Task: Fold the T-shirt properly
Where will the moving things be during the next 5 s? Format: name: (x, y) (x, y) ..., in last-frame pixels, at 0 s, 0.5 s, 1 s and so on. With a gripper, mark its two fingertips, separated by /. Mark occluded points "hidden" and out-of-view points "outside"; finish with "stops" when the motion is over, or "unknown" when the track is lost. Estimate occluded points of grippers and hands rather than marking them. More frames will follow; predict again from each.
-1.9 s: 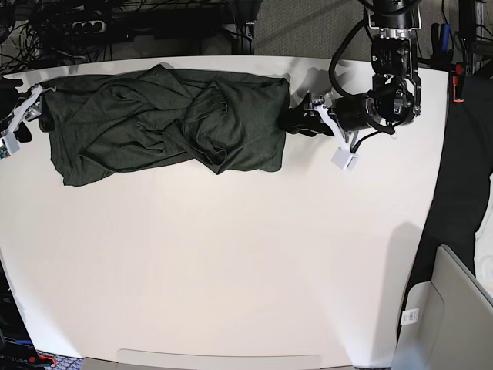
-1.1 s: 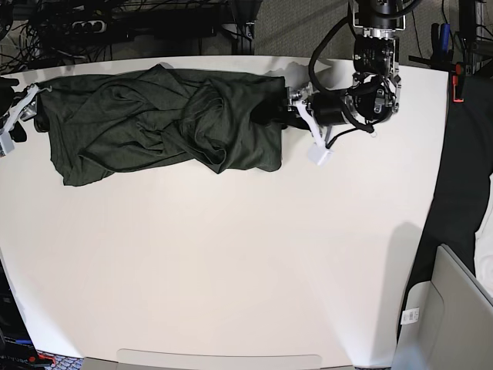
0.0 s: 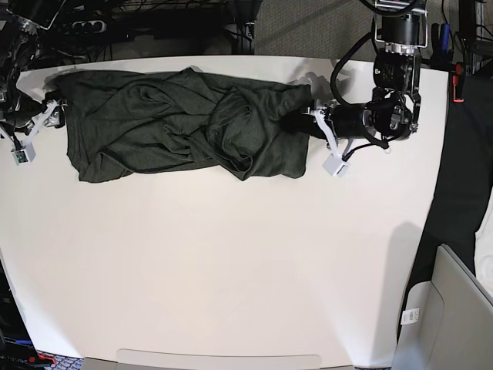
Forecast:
dark green T-shirt: (186, 126) (187, 126) (187, 126) (189, 126) (196, 126) (208, 128) (222, 132) (235, 136) (246, 142) stops
robot's left gripper: (291, 126)/(286, 124) (289, 126)/(285, 124) (289, 126)/(284, 124) (285, 126)/(280, 124) (285, 126)/(280, 124) (281, 124)/(276, 123) (275, 120)/(270, 118) (275, 122)/(271, 121) (275, 125)/(270, 124) (277, 127)/(270, 125) (307, 140)/(297, 140)
robot's right gripper: (64, 117)/(38, 124) (84, 118)/(57, 122) (105, 123)/(79, 127) (120, 117)/(99, 120) (141, 119)/(127, 121) (114, 117)/(112, 117) (169, 159)/(166, 160) (236, 156)/(233, 157) (277, 159)/(274, 161) (298, 143)/(296, 146) (268, 140)/(255, 152)

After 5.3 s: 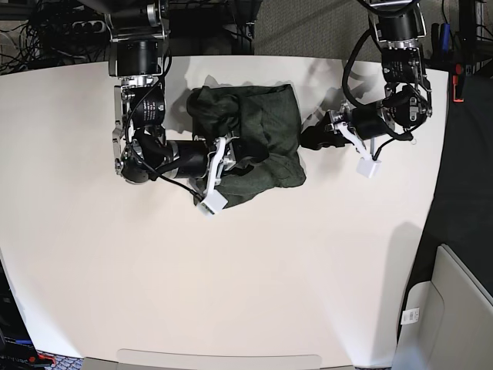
robot's left gripper: (315, 141)/(306, 141) (321, 155)/(309, 151) (267, 140)/(254, 132) (264, 162)/(247, 152) (256, 167)/(240, 159) (255, 163)/(239, 156) (238, 157)/(231, 154) (294, 149)/(291, 147) (311, 154)/(301, 153) (252, 153)/(238, 150) (242, 161)/(228, 157)
robot's right gripper: (263, 150)/(250, 161) (230, 177)/(216, 185) (187, 179)/(173, 185) (189, 177)/(175, 183) (180, 179)/(166, 184) stops

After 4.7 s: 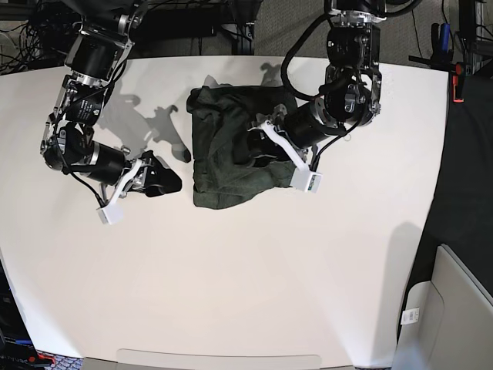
dark green T-shirt: (243, 143) (243, 143) (243, 143) (243, 143) (243, 143) (245, 142) (246, 141) (248, 140) (252, 139) stops
robot's left gripper: (250, 163)/(236, 160) (236, 161)/(221, 158) (222, 156)/(200, 146) (215, 149)/(202, 141) (217, 152)/(215, 150) (277, 158)/(274, 157) (285, 120)/(283, 119) (288, 111)/(286, 110) (338, 108)/(321, 112) (281, 113)/(278, 113) (273, 100)/(272, 100)
robot's right gripper: (179, 181)/(166, 185) (179, 181)/(166, 185) (178, 181)/(165, 185) (178, 181)/(165, 185) (178, 181)/(165, 185) (177, 182)/(164, 186) (178, 182)/(165, 186) (187, 182)/(173, 187) (200, 206)/(184, 216) (235, 243)/(224, 254) (222, 218)/(216, 226)

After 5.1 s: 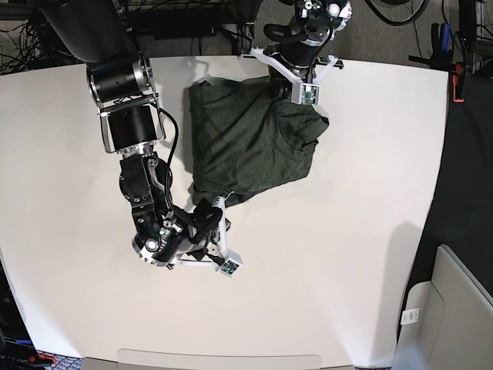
dark green T-shirt: (253, 137) (253, 137) (255, 137) (253, 137) (251, 136) (249, 134) (242, 140) (230, 144) (233, 145) (235, 145) (239, 171)
robot's left gripper: (273, 93)/(271, 92) (263, 98)/(261, 98) (294, 124)/(292, 124) (302, 115)/(300, 115) (277, 94)/(275, 94) (276, 97)/(275, 97) (280, 130)/(278, 130) (284, 149)/(282, 149) (331, 153)/(330, 153) (340, 149)/(338, 149) (362, 152)/(361, 152)
robot's right gripper: (221, 218)/(215, 225) (238, 195)/(233, 203) (205, 183)/(200, 192) (190, 192)/(184, 200) (225, 198)/(219, 206) (203, 171)/(197, 178) (174, 143)/(168, 151) (150, 152)/(143, 160) (215, 149)/(208, 157) (222, 124)/(217, 132) (228, 154)/(222, 162)

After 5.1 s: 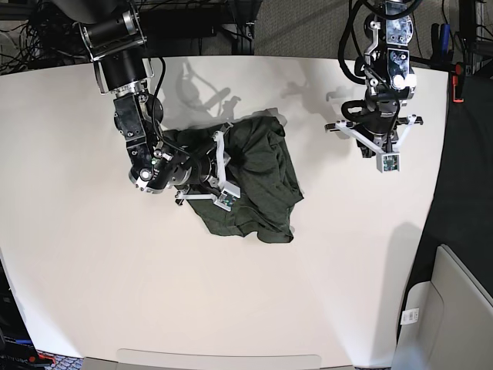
dark green T-shirt: (240, 175) (209, 208) (198, 216) (194, 214) (193, 214) (193, 214) (204, 235) stops
robot's left gripper: (365, 152)/(363, 152) (365, 152)/(364, 152) (366, 153)/(365, 153) (366, 154)/(364, 155) (365, 156)/(364, 156) (366, 155)/(364, 155) (367, 151)/(366, 151) (385, 147)/(384, 148) (386, 106)/(385, 106) (399, 68)/(398, 68) (397, 36)/(395, 36)
robot's right gripper: (227, 158)/(221, 165) (187, 198)/(180, 204) (182, 213)/(175, 219) (149, 187)/(141, 194) (157, 159)/(151, 166) (176, 159)/(170, 166) (224, 180)/(218, 187) (213, 161)/(207, 169) (190, 127)/(182, 134) (159, 85)/(155, 87) (139, 37)/(138, 37)

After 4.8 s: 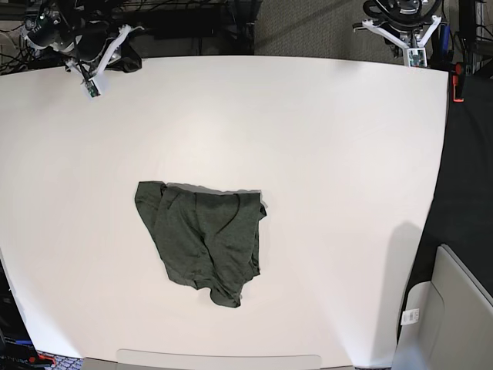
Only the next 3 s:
robot's left gripper: (398, 51)/(397, 51) (374, 12)/(373, 12) (343, 8)/(342, 9) (335, 4)/(334, 4) (305, 1)/(304, 1) (288, 1)/(287, 1) outside/(287, 0)
robot's right gripper: (140, 59)/(139, 60) (128, 7)/(127, 8) outside (170, 10)/(170, 11) (196, 19)/(195, 19) (196, 17)/(195, 17) outside

